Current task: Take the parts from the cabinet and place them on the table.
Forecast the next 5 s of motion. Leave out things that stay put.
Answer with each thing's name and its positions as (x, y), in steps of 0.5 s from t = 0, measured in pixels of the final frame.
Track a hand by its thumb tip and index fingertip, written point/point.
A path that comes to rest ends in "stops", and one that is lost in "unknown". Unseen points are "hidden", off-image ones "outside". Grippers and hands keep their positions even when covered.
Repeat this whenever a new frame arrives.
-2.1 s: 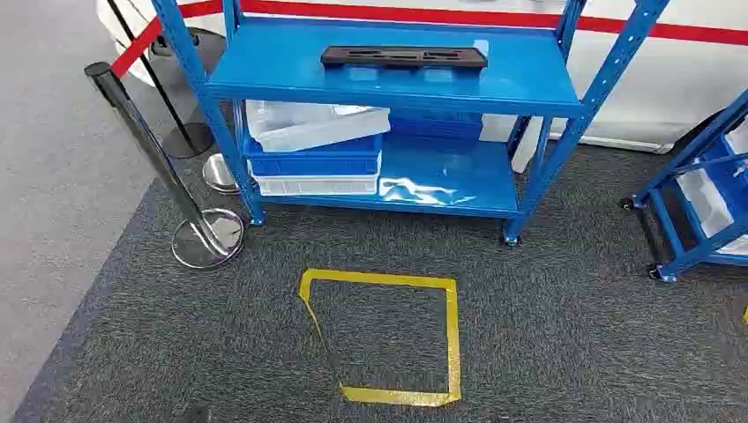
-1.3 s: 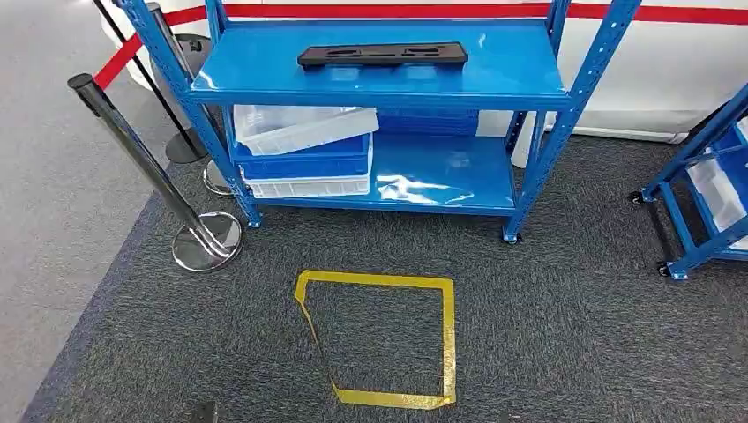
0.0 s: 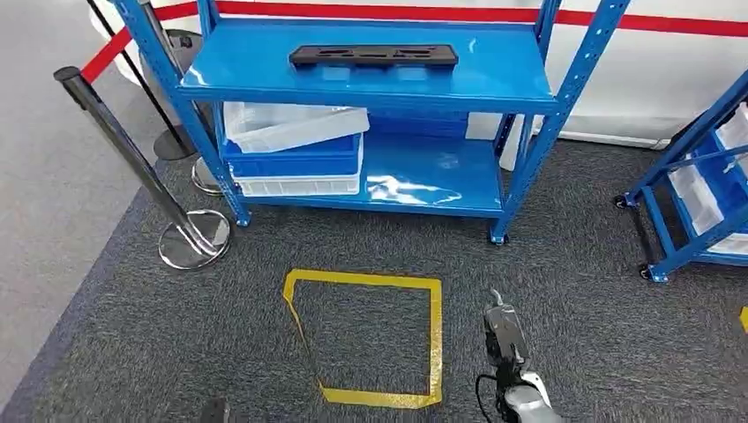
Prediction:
black plastic license plate bracket: (374, 55) (380, 56) (369, 56) (382, 60) (372, 68) (373, 84) (374, 101) (377, 117) (380, 133) (384, 149) (372, 158)
right robot hand: (486, 316)/(492, 291) (470, 259)/(464, 226) (479, 217)/(438, 152) (490, 221)/(438, 150) (494, 219)/(443, 148) (491, 220)/(438, 151) (487, 221)/(432, 153) (479, 219)/(422, 154) (470, 217)/(410, 156) (461, 215)/(399, 157) (446, 215)/(382, 160)

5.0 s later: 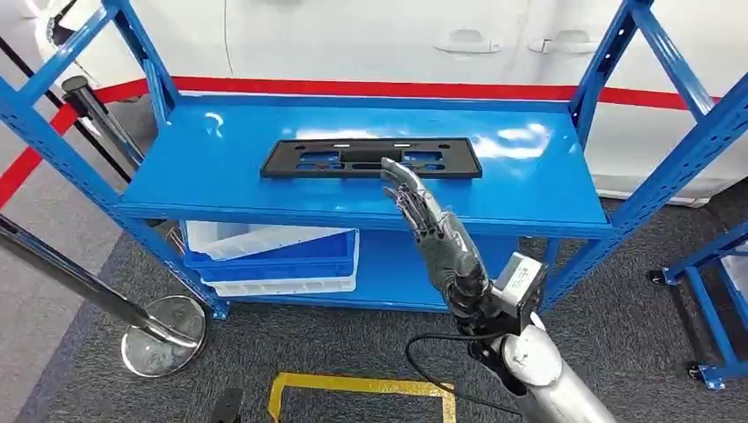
black plastic license plate bracket: (372, 158) (393, 181) (366, 189) (370, 193) (364, 194) (359, 194) (359, 194) (366, 192) stops
right robot hand: (446, 215)/(382, 160) (418, 226)/(359, 173) (318, 272)/(312, 158) (333, 244)/(315, 161) (349, 253)/(320, 197) (353, 257)/(327, 209) (361, 252)/(339, 204) (371, 244)/(352, 189) (378, 235)/(359, 171) (388, 226)/(372, 170) (404, 222)/(394, 183)

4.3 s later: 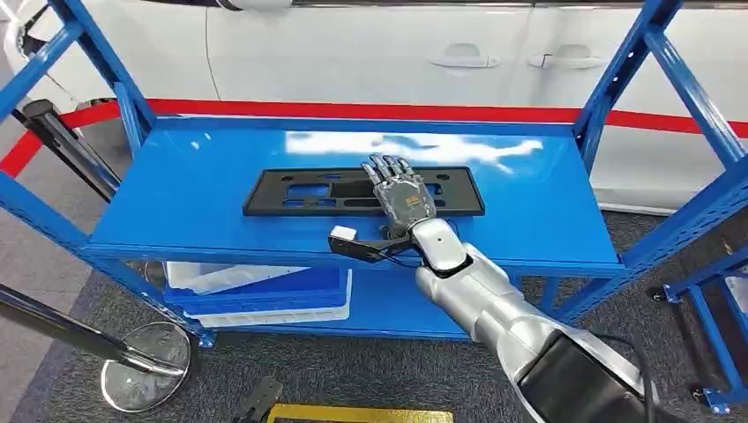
black plastic license plate bracket: (363, 190) (365, 193) (366, 195) (368, 197) (339, 140) (442, 29) (525, 47) (608, 64) (654, 123) (672, 152) (663, 151)
right robot hand: (381, 228)/(363, 165) (398, 224)/(385, 178) (414, 220)/(407, 191) (422, 222)/(416, 199) (403, 189)/(403, 167) (445, 122)/(453, 104) (480, 135)/(478, 120) (514, 148)/(503, 137) (542, 180)/(510, 171) (512, 192)/(506, 180) (511, 200)/(494, 189)

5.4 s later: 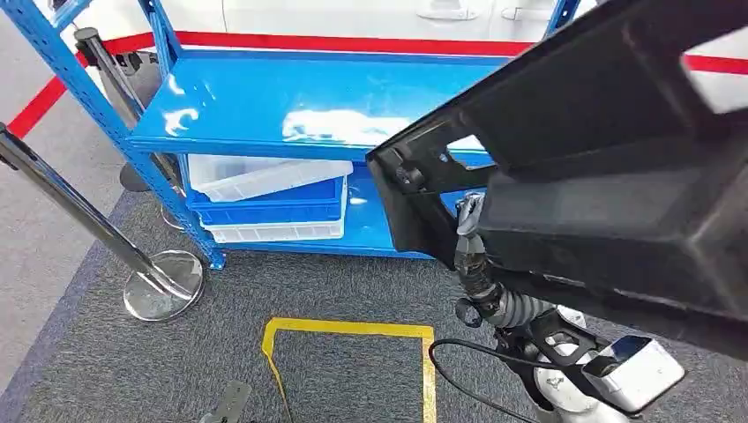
black plastic license plate bracket: (649, 169) (643, 134) (596, 158) (571, 135) (546, 114) (526, 102) (512, 106) (489, 104) (480, 105) (505, 105) (507, 115)
right robot hand: (484, 206)/(479, 195) (503, 200)/(479, 193) (455, 217)/(450, 204) (451, 219)/(455, 210) (448, 221)/(462, 218) (452, 221)/(478, 230) (442, 227)/(467, 234) (426, 226)/(451, 232) (418, 226)/(442, 233) (434, 228)/(457, 236) (442, 240)/(466, 247)

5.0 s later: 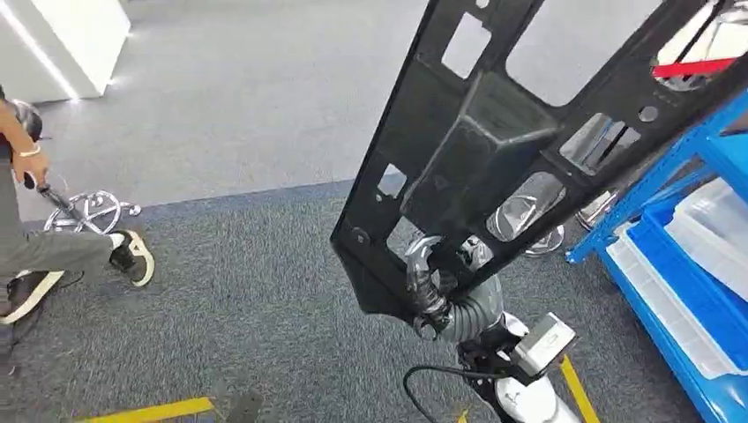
black plastic license plate bracket: (506, 115) (524, 117) (532, 122) (542, 122) (533, 115) (487, 118) (492, 122) (498, 118) stops
right robot hand: (441, 240)/(465, 247) (454, 241)/(477, 250) (462, 243)/(486, 253) (463, 237)/(487, 249) (454, 231)/(476, 243) (438, 238)/(461, 246) (442, 240)/(465, 248) (444, 236)/(466, 244) stops

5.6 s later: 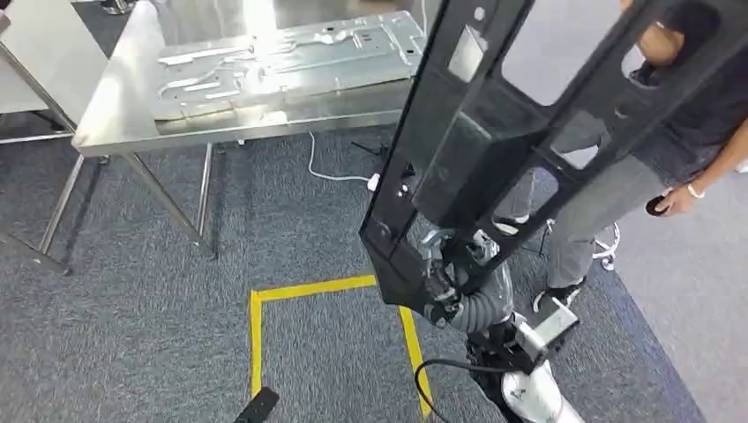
black plastic license plate bracket: (503, 115) (510, 115) (517, 115) (523, 115) (526, 115) (526, 115) (520, 115) (540, 108) (531, 112) (537, 114) (541, 115)
right robot hand: (450, 234)/(473, 241) (453, 231)/(476, 240) (456, 229)/(479, 240) (459, 228)/(481, 240) (460, 229)/(483, 240) (460, 230)/(483, 241) (458, 234)/(483, 244) (464, 227)/(487, 240) (464, 230)/(487, 242) stops

